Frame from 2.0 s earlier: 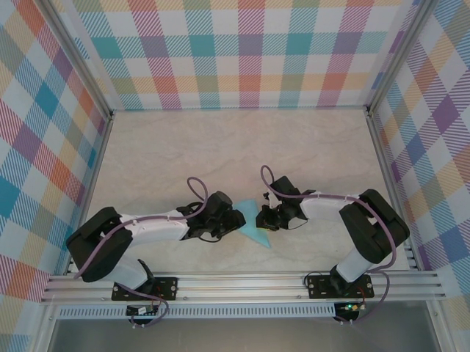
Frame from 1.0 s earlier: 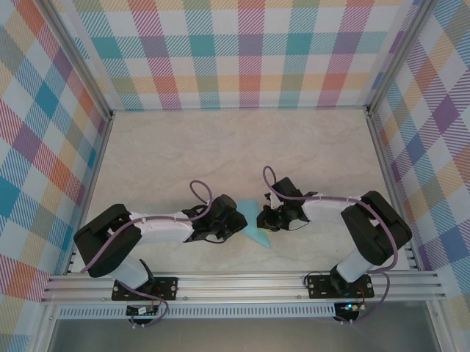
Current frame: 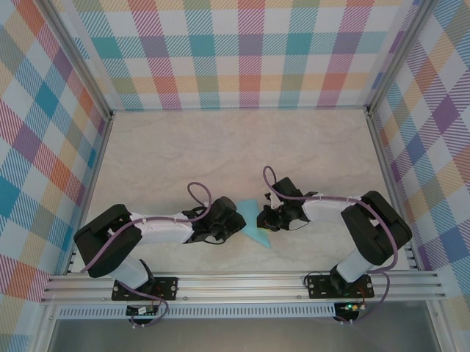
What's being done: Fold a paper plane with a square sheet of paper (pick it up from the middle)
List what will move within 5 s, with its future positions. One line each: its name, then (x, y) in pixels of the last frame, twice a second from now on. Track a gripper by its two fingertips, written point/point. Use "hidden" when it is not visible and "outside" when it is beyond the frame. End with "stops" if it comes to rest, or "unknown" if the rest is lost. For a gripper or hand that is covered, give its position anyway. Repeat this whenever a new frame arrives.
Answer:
robot's left gripper: (235, 229)/(243, 224) (237, 229)/(244, 223) (236, 229)/(244, 223) (237, 228)/(243, 223) (240, 224)/(246, 220) (231, 226)/(239, 219) (232, 231)/(241, 225) (240, 227)/(248, 221) (247, 223)/(249, 222) stops
robot's right gripper: (257, 226)/(259, 227) (258, 226)/(259, 227) (258, 226)/(259, 227) (258, 226)/(259, 227) (258, 226)/(261, 227) (262, 224)/(264, 225) (265, 229)/(267, 229) (265, 229)/(267, 229) (265, 228)/(267, 229) (266, 218)/(276, 219) (256, 238)/(263, 231)

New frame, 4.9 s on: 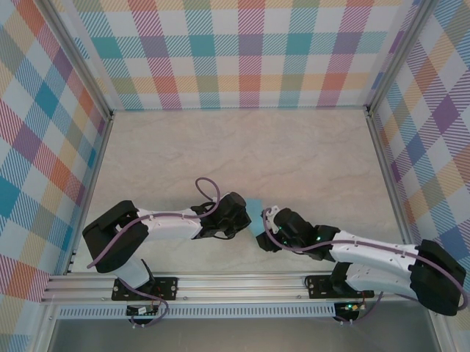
light blue folded paper: (253, 219) (253, 219) (253, 219) (252, 219) (252, 219) (252, 219) (252, 216) (264, 215) stops
robot's left gripper: (248, 221)/(248, 221) (248, 222)/(248, 222) (247, 222)/(247, 222) (247, 222)/(247, 222) (249, 222)/(249, 222) (248, 222)/(249, 221) (236, 213)/(245, 206) (231, 212)/(240, 206) (244, 212)/(258, 203) (255, 212)/(262, 207) (255, 212)/(255, 212)
robot's right gripper: (258, 237)/(266, 232) (252, 241)/(259, 233) (254, 238)/(259, 231) (254, 237)/(260, 228) (254, 232)/(259, 226) (256, 228)/(257, 227) (257, 225)/(257, 225) (268, 223)/(268, 223) (269, 222)/(269, 222) (269, 224)/(270, 223) (275, 209)/(283, 210)

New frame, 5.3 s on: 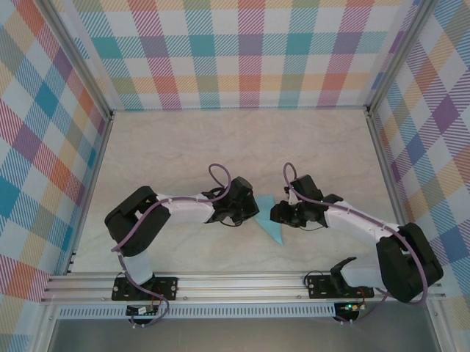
robot's right gripper: (271, 217)/(279, 219) (274, 224)/(280, 226) (274, 224)/(279, 225) (276, 224)/(279, 225) (272, 218)/(282, 219) (265, 231)/(276, 225) (268, 230)/(275, 226) (267, 231)/(275, 225) (265, 226)/(272, 221) stops

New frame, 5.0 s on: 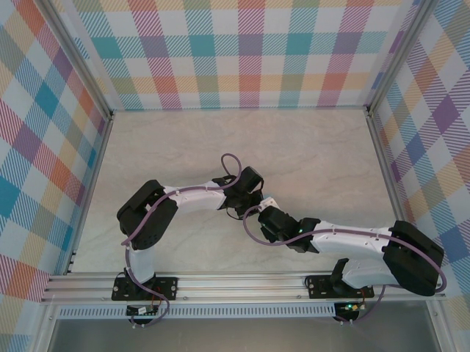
robot's left gripper: (261, 210)/(261, 210) (257, 211)/(262, 209) (236, 201)/(250, 194) (239, 210)/(254, 202) (252, 208)/(256, 205) stops
robot's right gripper: (267, 223)/(271, 220) (267, 222)/(267, 222) (257, 223)/(257, 222) (259, 224)/(260, 224) (259, 226)/(262, 224) (263, 235)/(273, 230) (268, 238)/(276, 233) (270, 237)/(274, 235) (269, 237)/(273, 235) (268, 235)/(271, 234) (264, 238)/(264, 238)

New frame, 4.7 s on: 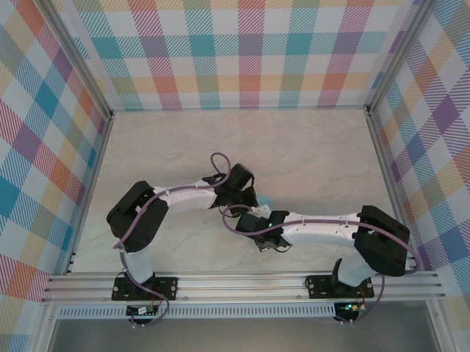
robot's left gripper: (255, 207)/(255, 207) (254, 208)/(254, 208) (254, 208)/(254, 208) (254, 207)/(254, 207) (254, 208)/(254, 208) (253, 206)/(253, 206) (251, 206)/(253, 205) (246, 199)/(257, 193) (259, 207)/(265, 204) (266, 209)/(271, 207) (267, 208)/(272, 205)
robot's right gripper: (268, 235)/(270, 235) (262, 239)/(262, 239) (265, 243)/(269, 241) (266, 243)/(266, 243) (256, 241)/(267, 237) (258, 234)/(264, 231) (262, 231)/(262, 231) (266, 231)/(266, 231) (266, 227)/(266, 227) (267, 229)/(270, 230) (269, 231)/(274, 232)

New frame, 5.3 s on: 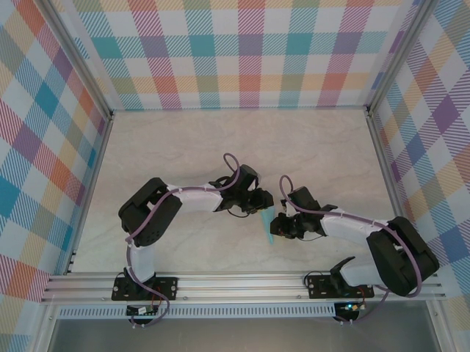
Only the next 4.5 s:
robot's right gripper: (270, 231)/(274, 232) (270, 232)/(273, 233) (270, 231)/(271, 232) (272, 231)/(274, 231) (264, 226)/(265, 226) (263, 232)/(264, 232) (265, 235)/(266, 236) (265, 233)/(267, 234) (269, 239)/(271, 240) (271, 239)/(272, 240)

